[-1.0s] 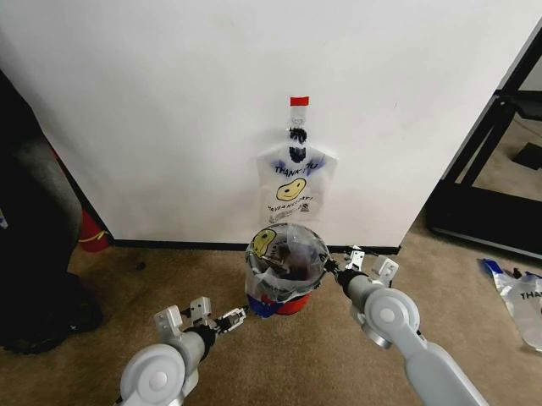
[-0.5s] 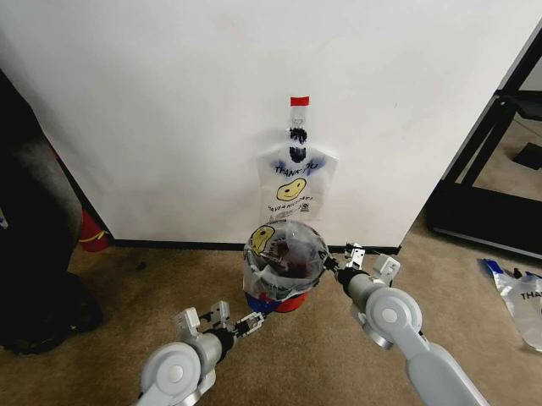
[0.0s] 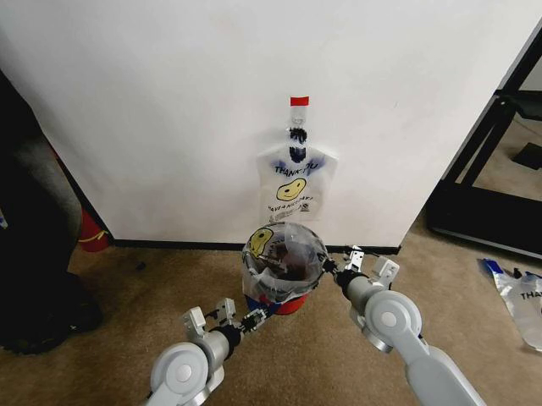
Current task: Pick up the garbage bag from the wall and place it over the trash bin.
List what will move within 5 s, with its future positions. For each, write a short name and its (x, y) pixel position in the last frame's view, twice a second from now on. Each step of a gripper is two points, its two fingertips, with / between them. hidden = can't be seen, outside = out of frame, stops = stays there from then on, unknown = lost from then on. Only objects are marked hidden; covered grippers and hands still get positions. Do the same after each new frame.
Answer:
robot's left gripper: (255, 318)/(268, 310) (264, 315)/(264, 314) (257, 313)/(258, 313) (258, 318)/(267, 312) (261, 311)/(274, 300) (266, 309)/(268, 307) (267, 308)/(267, 308) (279, 307)/(279, 307) (280, 309)/(280, 309) (262, 315)/(272, 315) (235, 309)/(261, 308)

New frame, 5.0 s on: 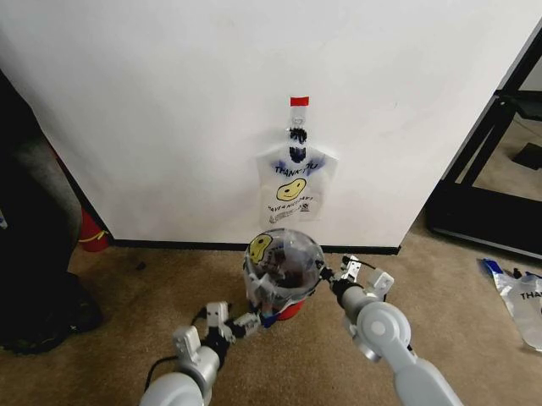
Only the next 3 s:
red trash bin: (284, 274) (275, 293) (269, 296) stops
translucent smiley garbage bag: (283, 275) (274, 293) (268, 297) stops
robot's left gripper: (235, 309)/(261, 308) (220, 279)/(250, 275) (222, 277)/(251, 272) (220, 275)/(251, 270) (183, 247)/(216, 244) (150, 254)/(189, 255) (143, 266)/(184, 268)
robot's right gripper: (319, 261)/(318, 261) (305, 282)/(305, 282) (305, 285)/(301, 283) (320, 277)/(303, 268) (400, 262)/(362, 260) (424, 279)/(380, 277) (418, 284)/(373, 283)

